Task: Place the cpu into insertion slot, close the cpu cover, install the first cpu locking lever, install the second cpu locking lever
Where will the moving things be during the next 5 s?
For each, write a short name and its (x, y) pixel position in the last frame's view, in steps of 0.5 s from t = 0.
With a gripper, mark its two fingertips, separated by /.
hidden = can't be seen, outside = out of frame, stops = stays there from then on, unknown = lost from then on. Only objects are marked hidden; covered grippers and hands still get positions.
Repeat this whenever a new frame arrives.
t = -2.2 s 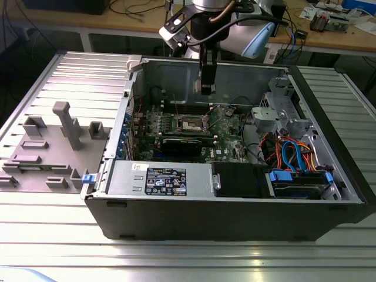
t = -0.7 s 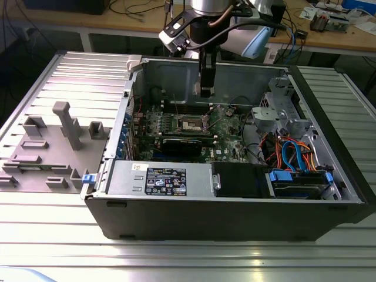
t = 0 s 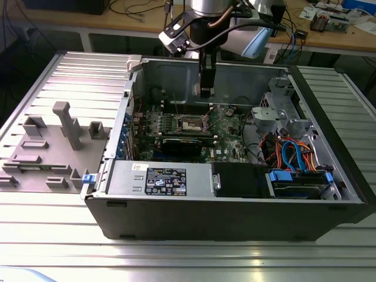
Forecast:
gripper: (205, 96)/(204, 85) (204, 98)/(204, 87) (204, 98)/(204, 87) (204, 99)/(204, 88) (204, 101)/(204, 90) (204, 101)/(203, 90) (204, 102)/(203, 90) stops

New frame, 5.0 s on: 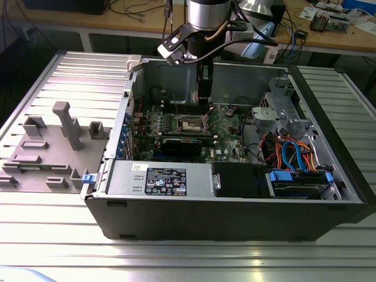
silver CPU chip: (201, 97) (201, 99) (200, 100) (200, 101) (200, 102) (199, 104) (198, 107) (197, 109) (196, 112) (195, 114) (194, 117)
gripper: (203, 104)/(202, 93) (202, 106)/(201, 95) (202, 108)/(200, 96) (202, 108)/(200, 97) (202, 108)/(200, 97) (202, 109)/(200, 98) (199, 114)/(197, 103) (198, 117)/(197, 105) (197, 119)/(196, 108) (196, 121)/(195, 110) (195, 125)/(194, 114)

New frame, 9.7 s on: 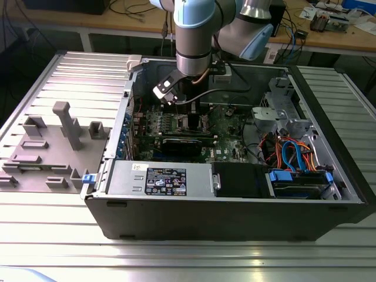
gripper: (193, 131)/(192, 118) (193, 131)/(192, 118) (193, 130)/(192, 117) (193, 127)/(193, 115) (193, 123)/(193, 116) (194, 118)/(194, 118) stops

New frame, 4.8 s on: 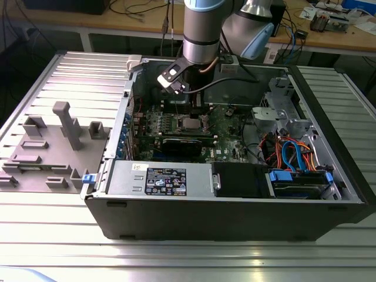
gripper: (194, 118)/(194, 117) (194, 117)/(194, 117) (194, 115)/(194, 115) (194, 115)/(194, 115) (194, 115)/(194, 115) (193, 115)/(193, 115) (193, 114)/(193, 113) (194, 111)/(194, 111) stops

